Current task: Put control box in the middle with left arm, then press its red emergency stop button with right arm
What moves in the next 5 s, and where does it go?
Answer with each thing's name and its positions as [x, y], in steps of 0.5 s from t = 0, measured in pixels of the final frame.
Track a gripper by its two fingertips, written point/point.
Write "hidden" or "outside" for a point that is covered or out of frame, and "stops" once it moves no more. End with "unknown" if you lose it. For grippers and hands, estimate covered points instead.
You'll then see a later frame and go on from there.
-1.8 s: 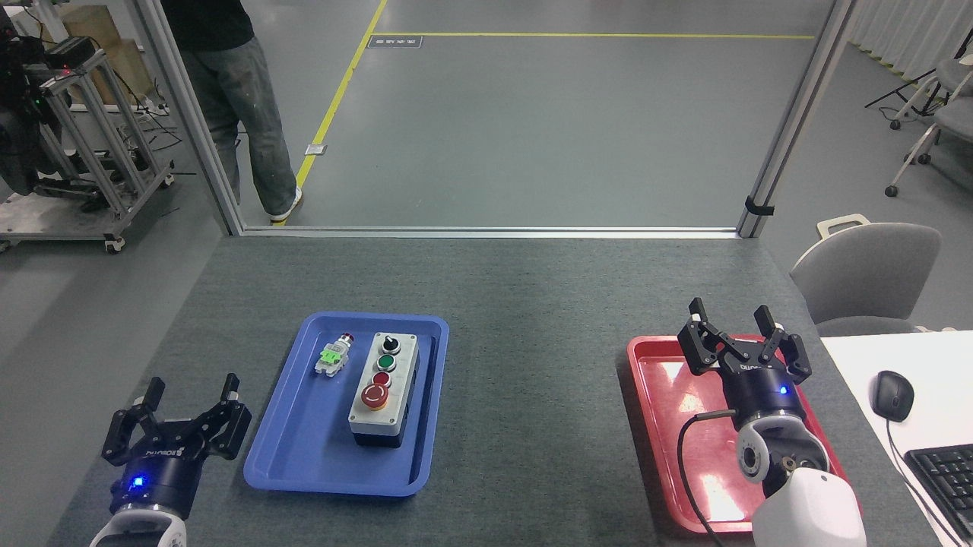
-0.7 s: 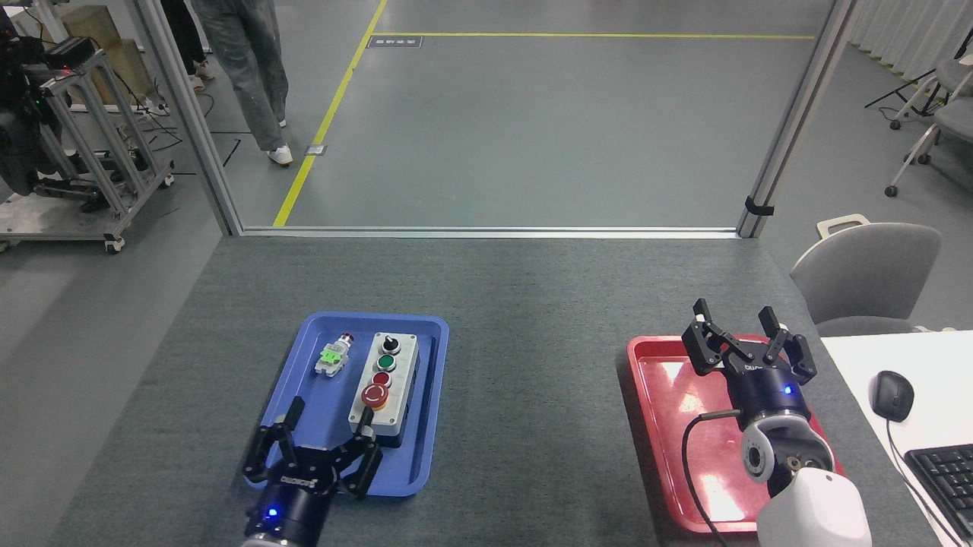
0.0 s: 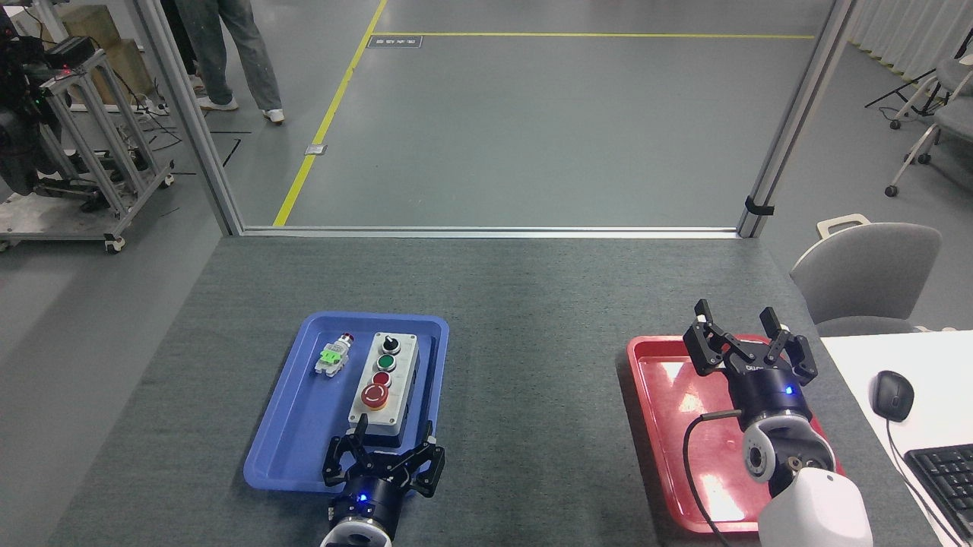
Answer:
gray control box with buttons: [385, 387] [385, 386] [386, 384] [384, 383] [382, 381] [388, 380] [389, 374] [414, 363] [486, 369] [539, 406] [535, 421]
robot's left gripper: [365, 416]/[423, 420] [353, 415]/[412, 417] [352, 402]/[409, 405] [343, 399]/[399, 401] [338, 390]/[395, 393] [360, 390]/[407, 395] [385, 390]/[385, 390] [372, 359]/[372, 359] [490, 383]/[490, 383] [533, 421]/[533, 421] [498, 414]/[550, 442]
robot's right gripper: [761, 310]/[701, 305] [769, 311]/[709, 305] [768, 311]/[707, 305] [765, 306]/[705, 299] [765, 290]/[706, 283] [766, 292]/[707, 284] [769, 291]/[711, 281] [777, 288]/[722, 275] [787, 284]/[731, 272] [790, 285]/[732, 275] [797, 285]/[738, 276]

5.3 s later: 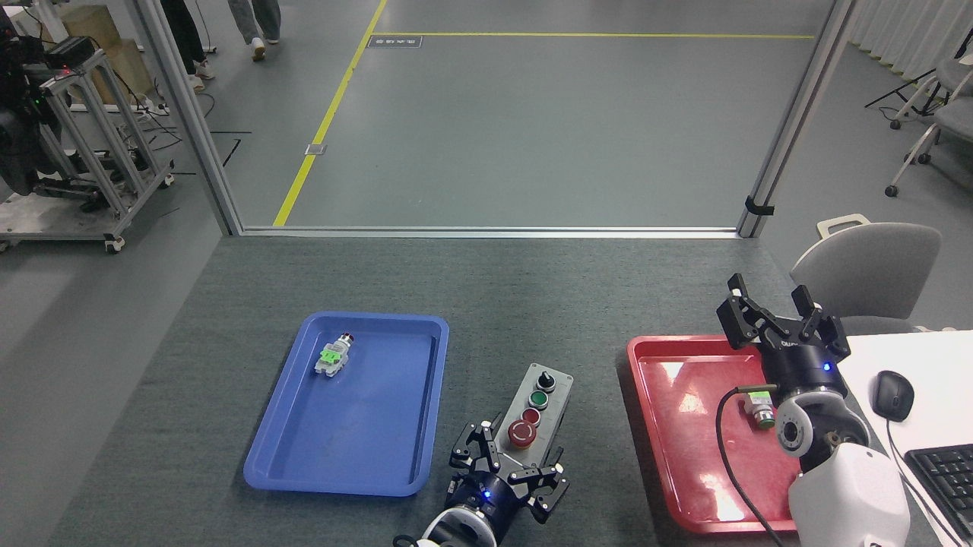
robot's left gripper: [502, 415]/[555, 444] [427, 451]/[483, 483] [296, 386]/[358, 390] [261, 362]/[322, 356] [253, 330]/[312, 321] [258, 335]/[317, 328] [271, 377]/[328, 369] [281, 384]/[337, 376] stops
robot's right gripper: [794, 288]/[735, 279] [739, 272]/[732, 271] [590, 320]/[590, 320] [528, 373]/[528, 373] [516, 411]/[516, 411] [517, 424]/[517, 424] [564, 361]/[528, 376] [683, 303]/[645, 294] [737, 300]/[683, 295] [764, 304]/[703, 299] [769, 332]/[708, 325]

